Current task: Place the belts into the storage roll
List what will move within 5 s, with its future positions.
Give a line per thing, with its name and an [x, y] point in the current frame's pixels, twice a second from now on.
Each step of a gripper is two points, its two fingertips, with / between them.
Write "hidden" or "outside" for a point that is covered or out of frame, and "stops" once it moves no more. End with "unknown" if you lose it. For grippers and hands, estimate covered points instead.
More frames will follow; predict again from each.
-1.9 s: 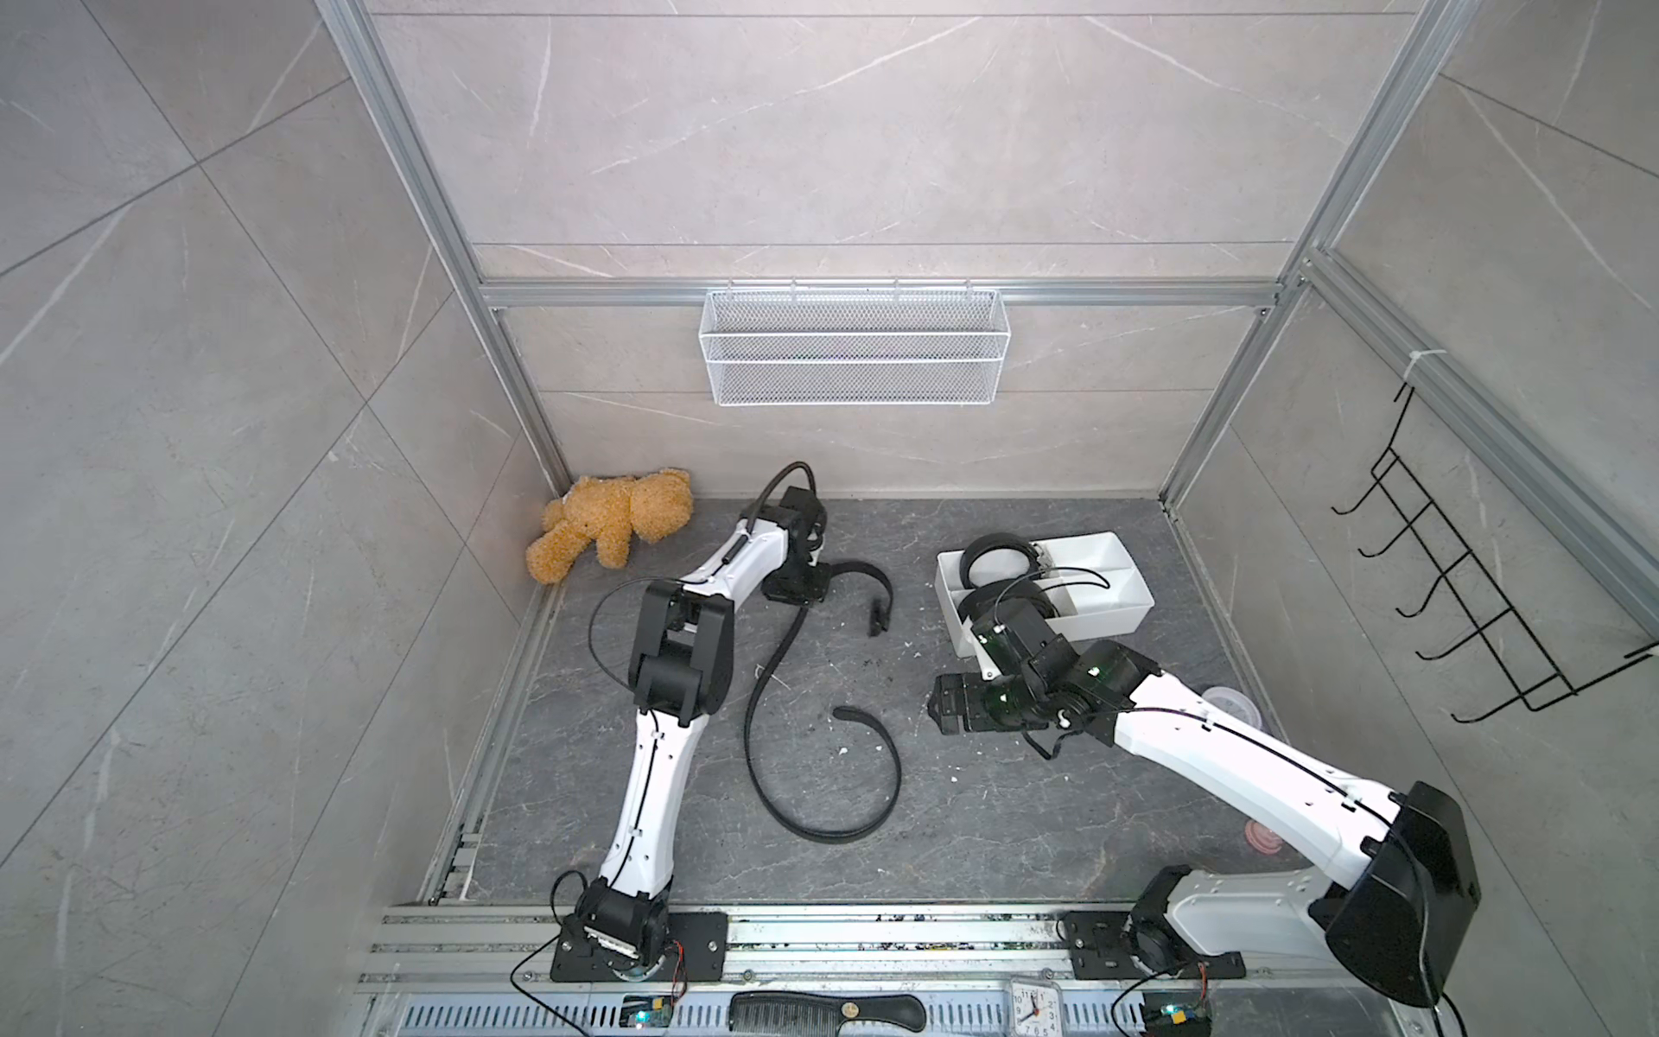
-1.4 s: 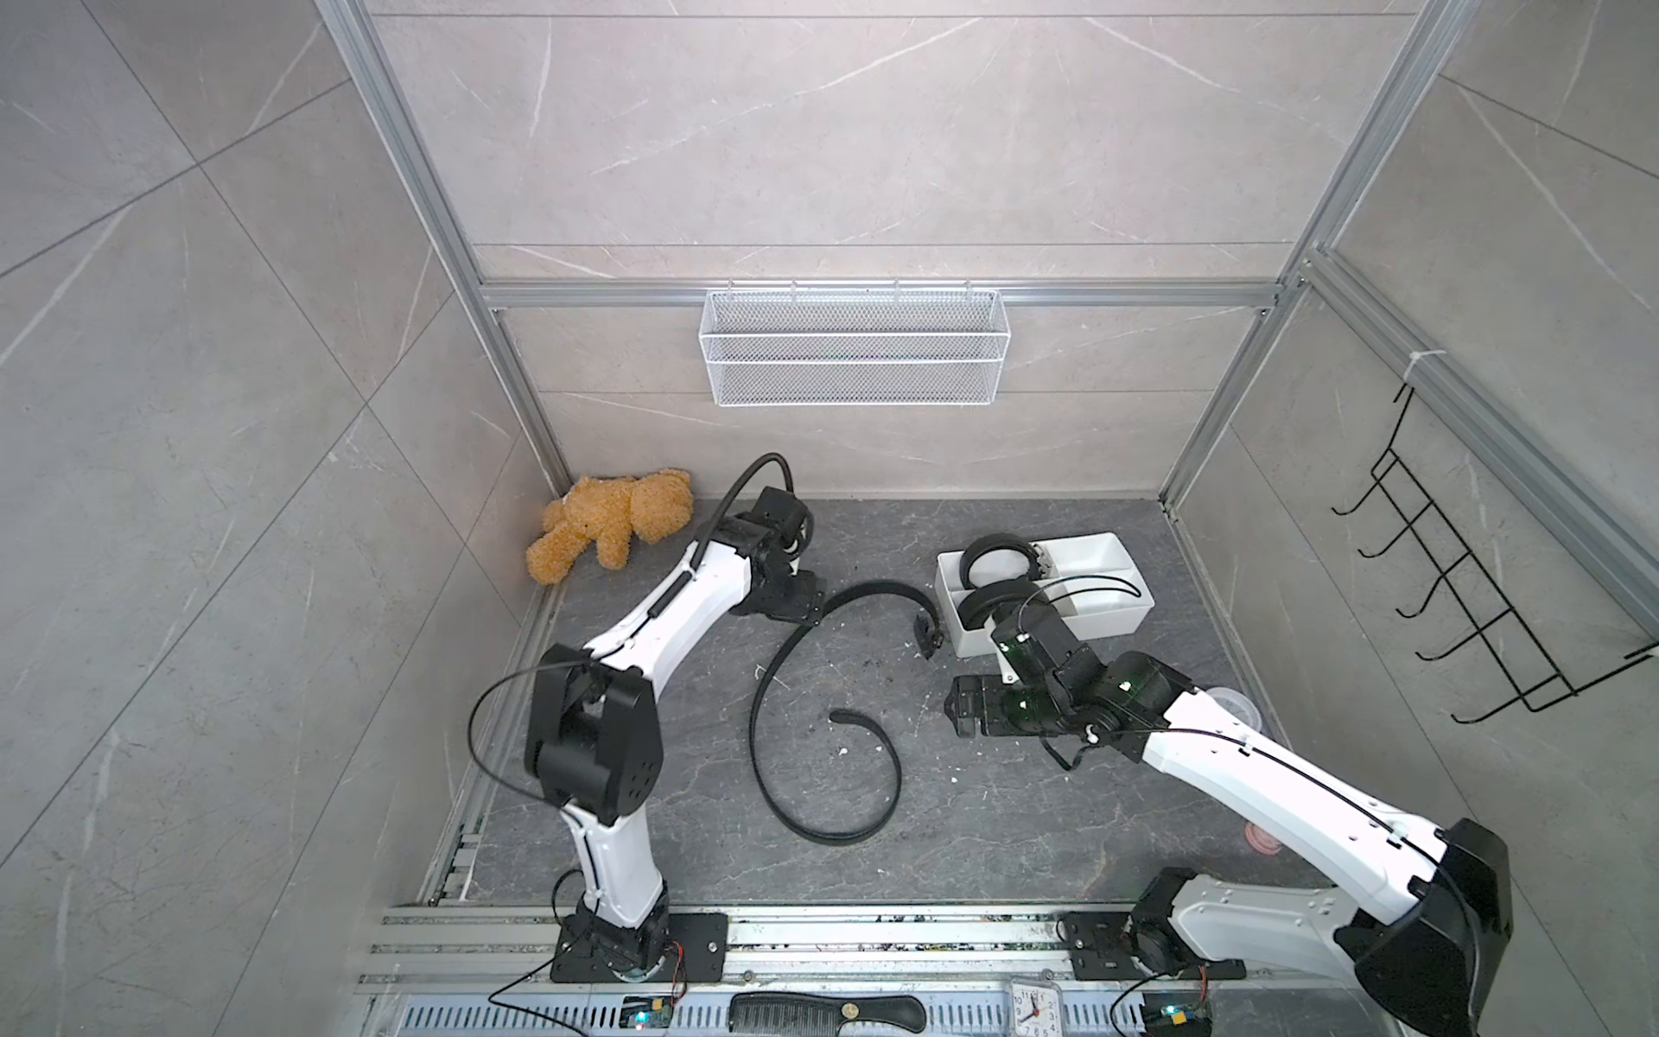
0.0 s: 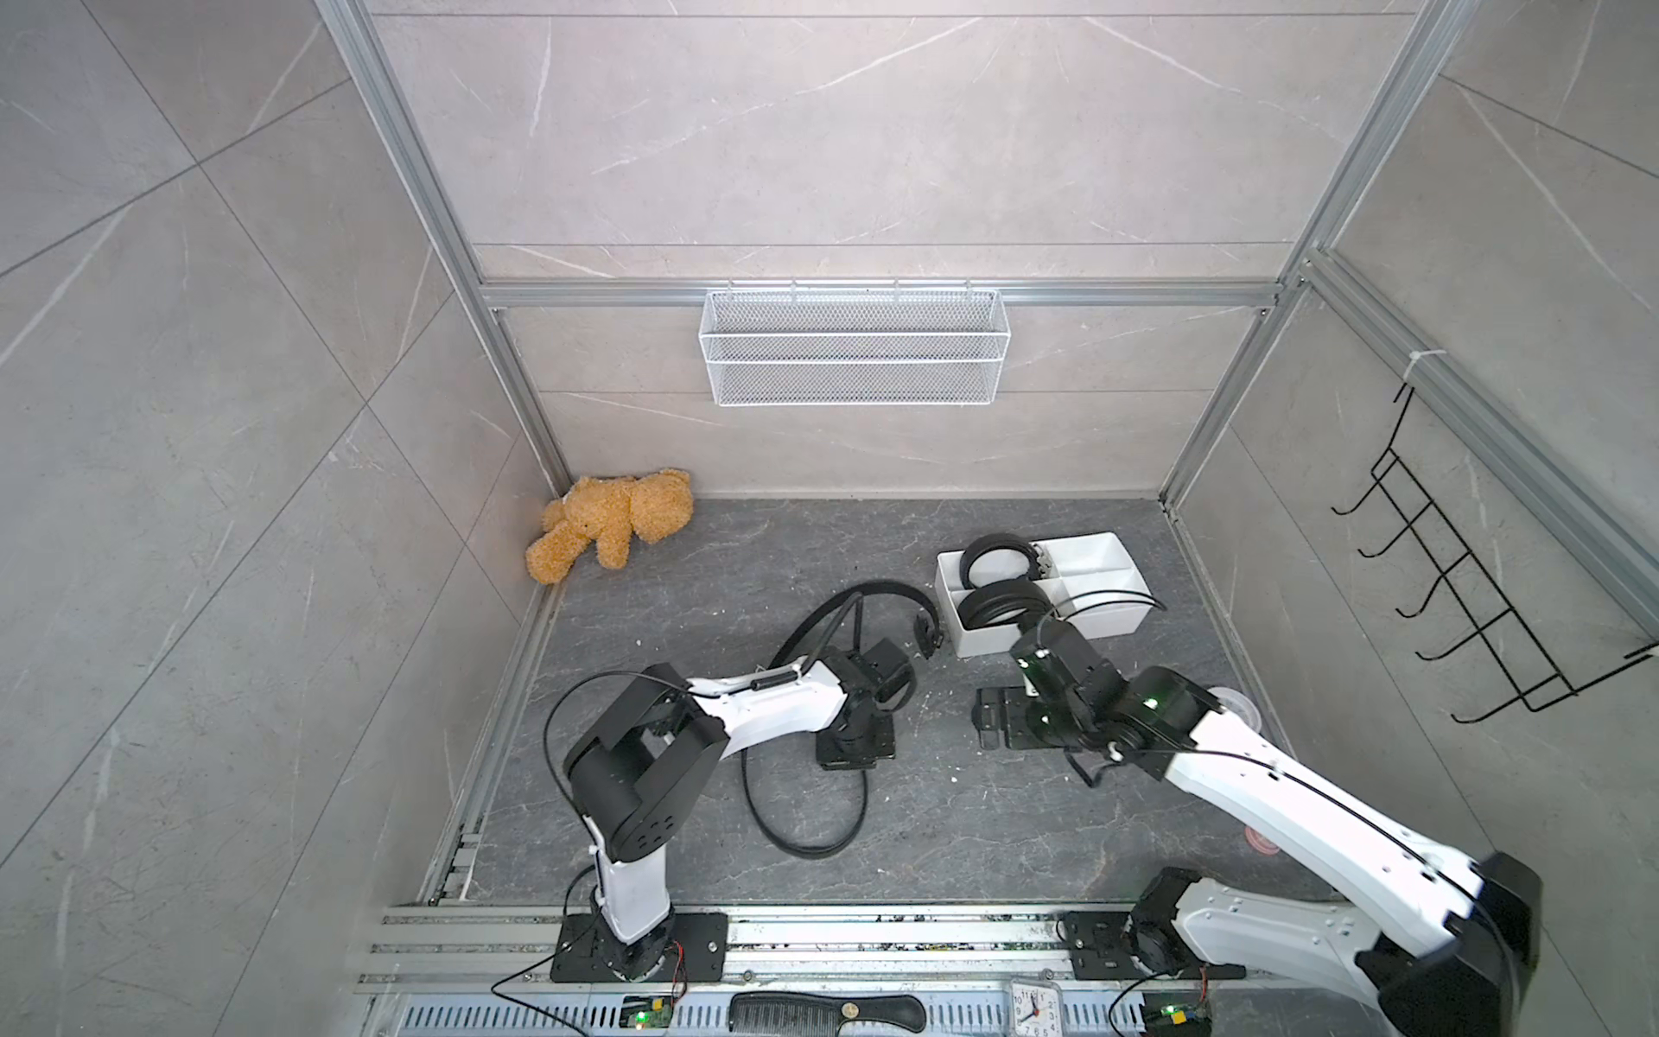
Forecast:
long black belt: [827, 710] [793, 713] [788, 708] [801, 711] [814, 715] [835, 701] [832, 695] [823, 695] stops
robot's left gripper: [865, 763]/[866, 763] [808, 777]/[809, 777] [803, 772]/[805, 772] [803, 771]/[804, 771] [802, 733]/[803, 733] [836, 649]/[837, 648] [857, 624]/[857, 624] [861, 640]/[862, 640] [836, 644]/[865, 635] [816, 739]/[852, 738] [804, 768]/[865, 785]
robot's right gripper: [976, 716]/[1044, 713] [882, 630]/[939, 617] [875, 606]/[927, 592] [881, 605]/[914, 595] [938, 669]/[941, 668] [911, 774]/[914, 773] [825, 786]/[828, 786] [824, 787]/[859, 786] [888, 734]/[930, 735] [852, 659]/[891, 659] [821, 669]/[857, 668]

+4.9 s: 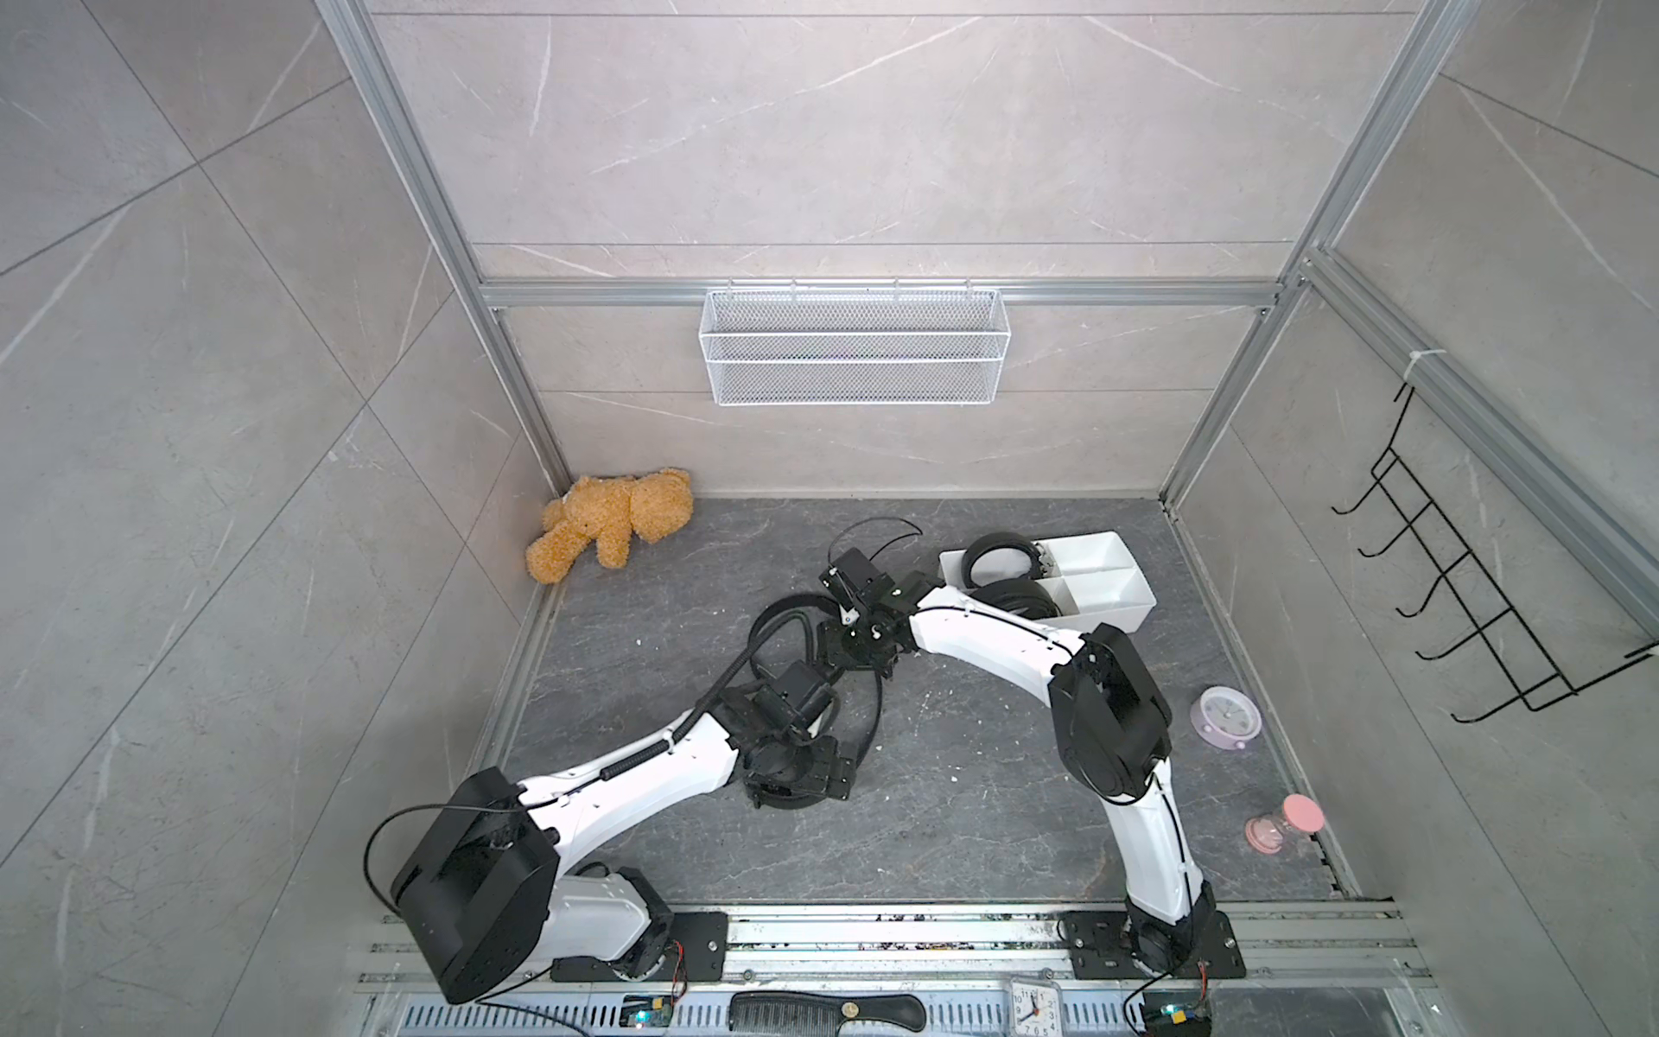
long black belt: [814, 692] [814, 696] [813, 722] [838, 743] [841, 737] [829, 738] [828, 724] [833, 723] [825, 745] [815, 765] [823, 763]
robot's left gripper: [791, 770]/[853, 781] [826, 772]/[872, 792] [816, 791]/[817, 792] [777, 780]/[778, 780] [764, 703]/[766, 704] [736, 697]/[738, 697] [717, 678]/[718, 679] [780, 631]/[781, 632] [782, 643]/[799, 655] [760, 608]/[808, 628] [701, 717]/[752, 703]
robot's right gripper: [819, 660]/[856, 659] [824, 663]/[846, 663] [863, 695]/[867, 694] [942, 731]/[945, 730] [972, 760]/[975, 759] [943, 780]/[946, 779] [951, 778]/[954, 777] [924, 806]/[927, 804] [893, 821]/[895, 819] stops

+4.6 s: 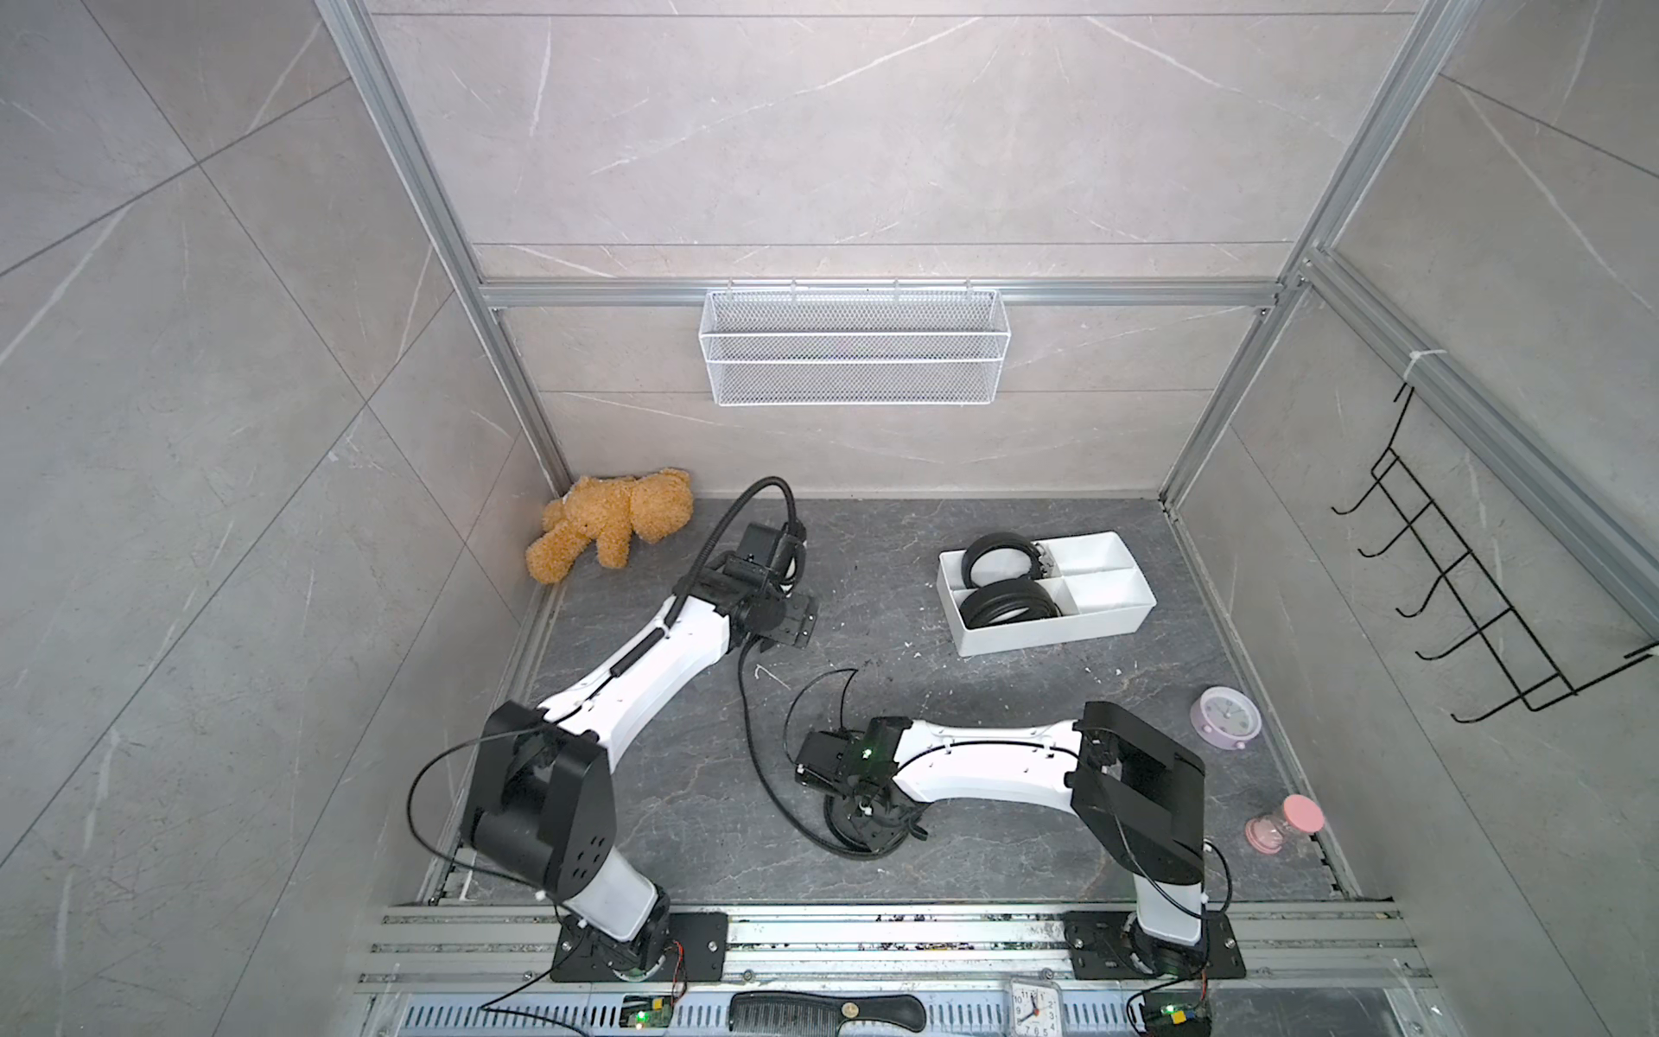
long black belt: [811, 767] [825, 763] [839, 758] [846, 758] [840, 770] stops
robot's left gripper: [756, 602]/[806, 619] [700, 729]/[749, 713] [767, 697]/[775, 694] [842, 667]/[868, 667] [763, 644]/[805, 632] [742, 768]/[788, 750] [773, 787]/[822, 786] [785, 790]/[831, 798] [767, 800]/[835, 793] [768, 817]/[817, 803] [778, 820]/[802, 813]
robot's right gripper: [892, 821]/[895, 819] [892, 821]/[895, 819] [890, 822]/[893, 819] [887, 822]/[890, 819] [878, 821]/[882, 818] [858, 829]/[882, 811] [870, 823]/[902, 804] [911, 815]/[945, 800] [906, 783]/[941, 769] [912, 765]/[948, 753] [833, 667]/[871, 644]

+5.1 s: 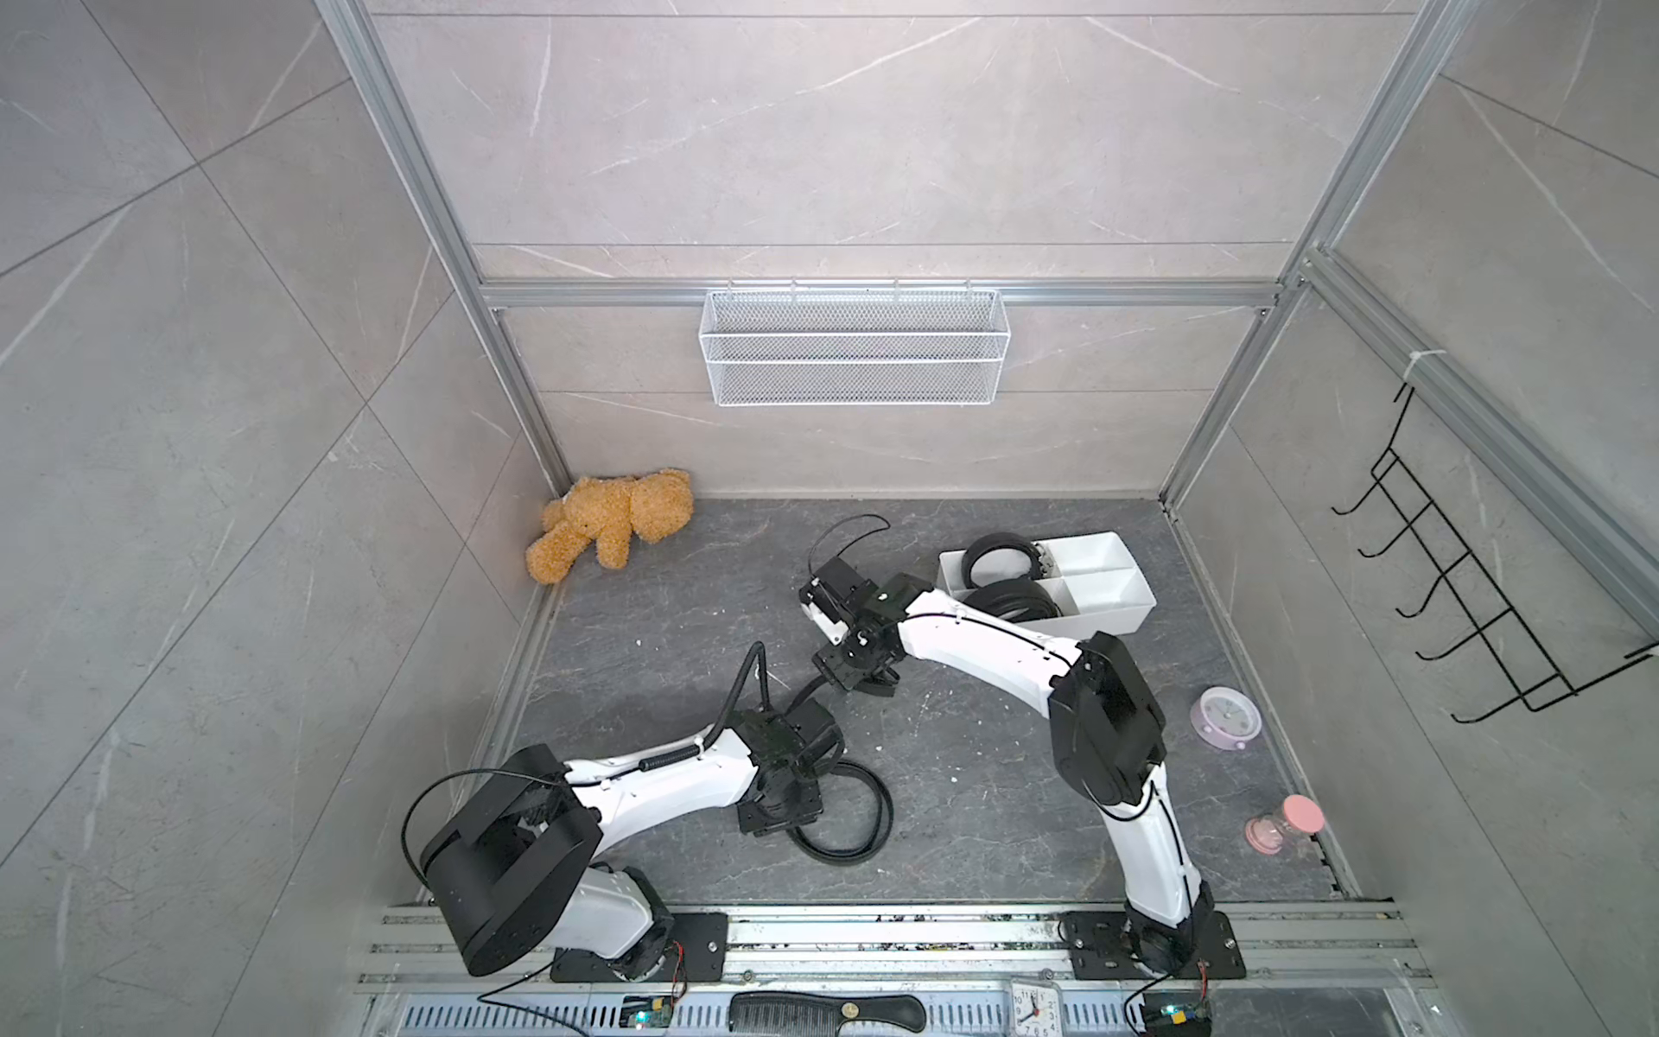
long black belt: [829, 770] [829, 767] [840, 752] [853, 731] [840, 718] stops
robot's left gripper: [778, 820]/[802, 813] [778, 817]/[801, 812] [783, 785]/[789, 784] [775, 727]/[780, 726] [782, 700]/[787, 699] stops
robot's right gripper: [831, 676]/[863, 649] [830, 669]/[838, 659] [902, 690]/[905, 688] [949, 731]/[952, 729] [885, 787]/[901, 780] [849, 776]/[881, 766] [849, 769]/[883, 757] [865, 753]/[903, 745] [820, 759]/[853, 749] [831, 788]/[884, 769] [831, 763]/[890, 757]

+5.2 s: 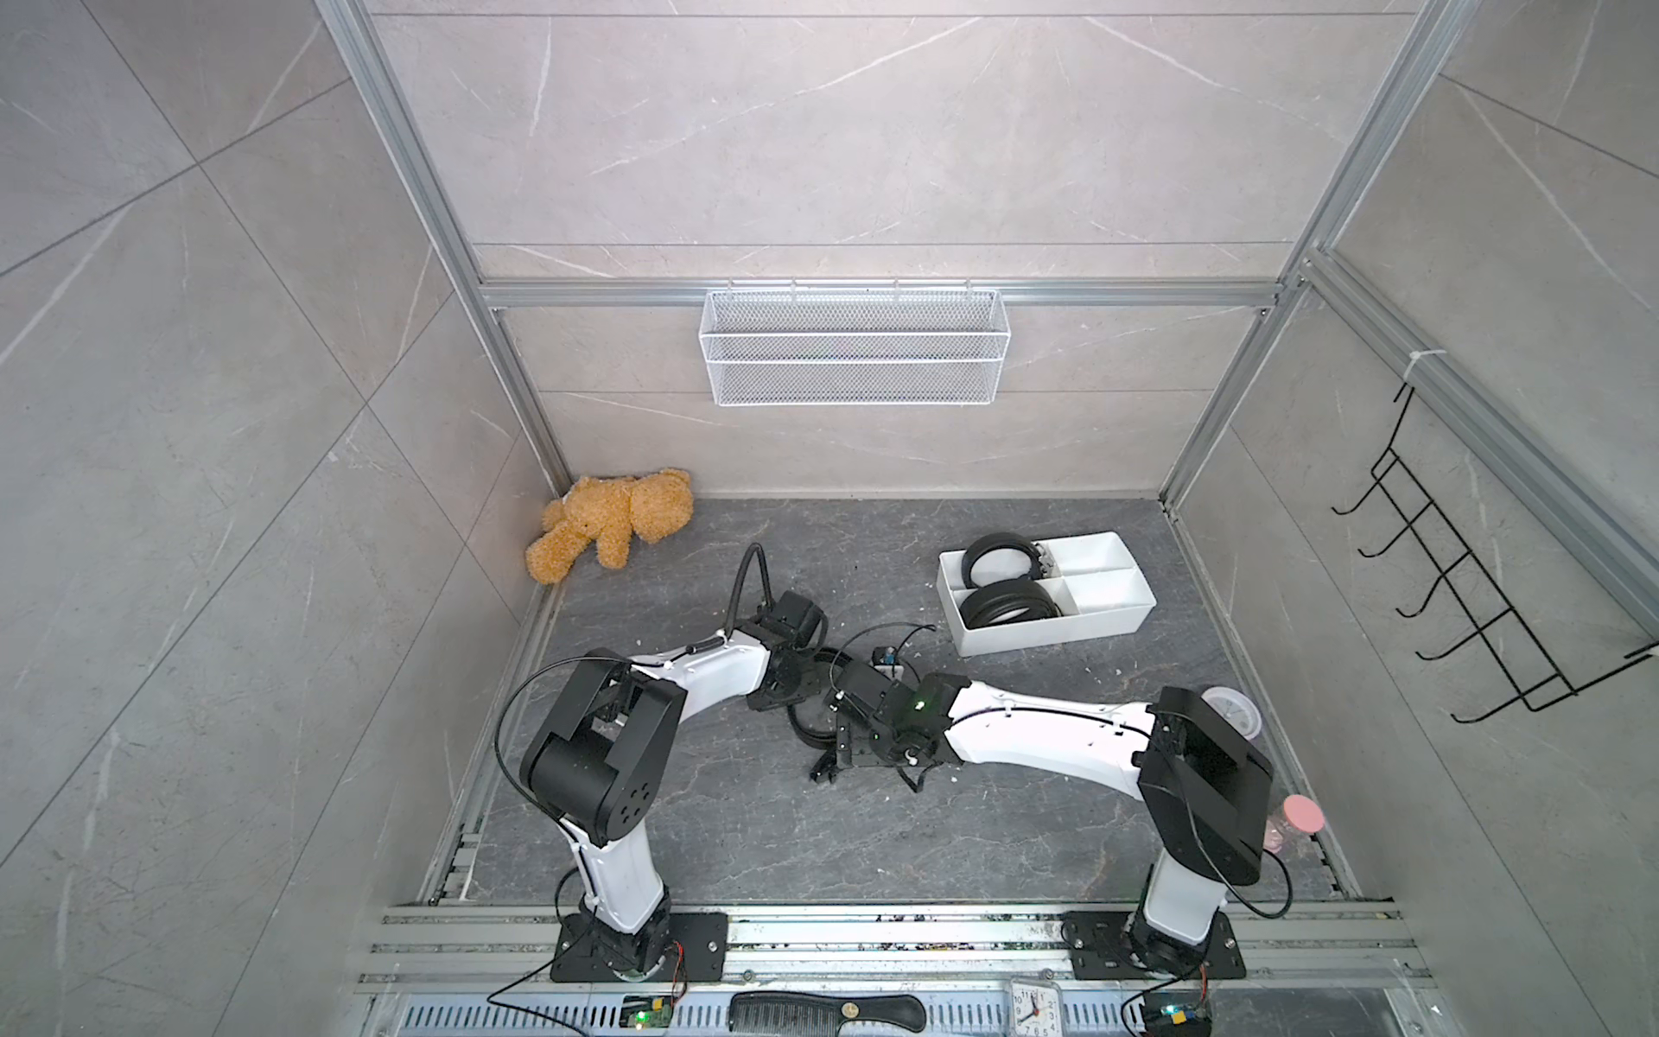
long black belt: [829, 710] [828, 712] [819, 726] [843, 721] [861, 717] [869, 717] stops
robot's left gripper: [792, 695]/[797, 693] [794, 694]/[798, 693] [794, 693]/[799, 692] [818, 703]/[822, 702] [825, 704]/[829, 703] [828, 705]/[832, 704] [825, 707]/[834, 705] [783, 717]/[843, 707] [815, 789]/[868, 784] [836, 784]/[871, 777] [841, 787]/[848, 785]
robot's right gripper: [845, 744]/[902, 743] [817, 767]/[863, 760] [786, 823]/[833, 800] [816, 796]/[873, 771] [872, 755]/[933, 739] [871, 705]/[919, 697] [895, 715]/[912, 712] stops

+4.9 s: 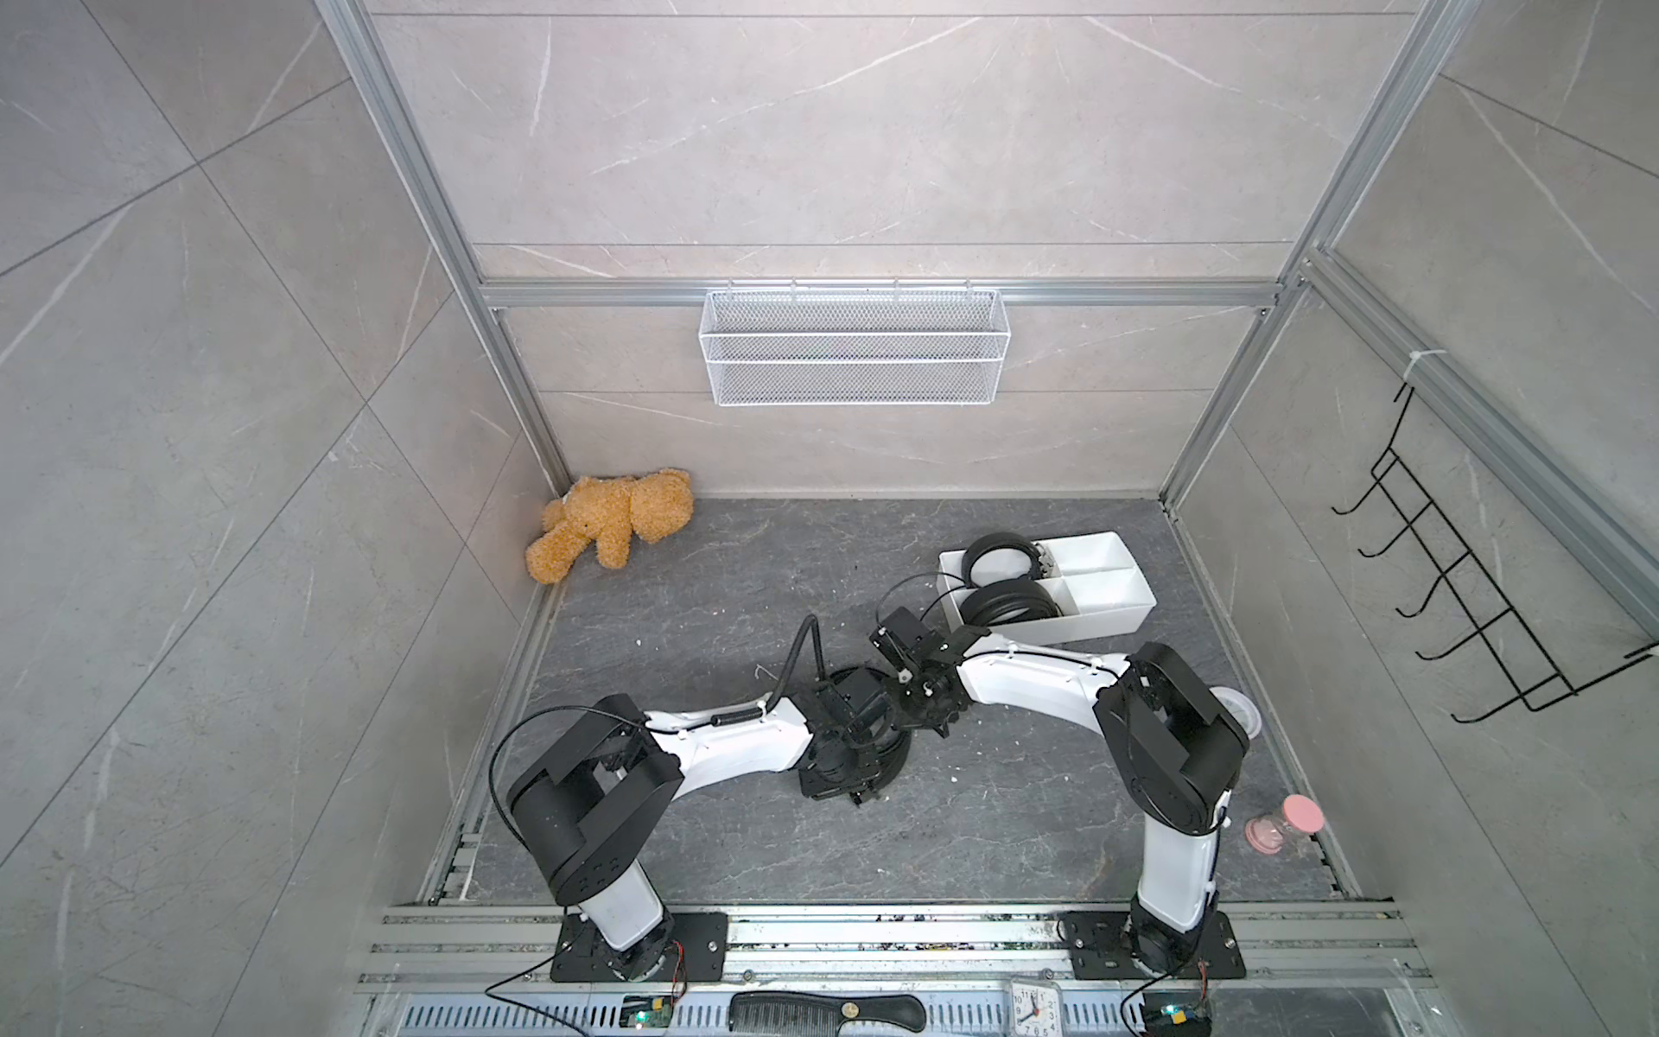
long black belt: [871, 726] [864, 736] [863, 734] [868, 741] [863, 736] [863, 736] [857, 740] [850, 753] [849, 760] stops
robot's left gripper: [853, 784]/[859, 783] [773, 783]/[781, 780] [760, 771]/[768, 769] [734, 776]/[742, 774] [716, 746]/[724, 744] [697, 751]/[705, 748] [693, 724]/[701, 720] [737, 665]/[744, 663] [831, 638]/[844, 638] [786, 615]/[840, 607] [739, 764]/[778, 744]
robot's right gripper: [895, 720]/[907, 720] [905, 735]/[917, 732] [910, 741]/[926, 737] [924, 738]/[941, 732] [930, 739]/[946, 734] [939, 737]/[958, 730] [942, 737]/[951, 733] [916, 766]/[924, 760] [901, 777]/[908, 771] stops

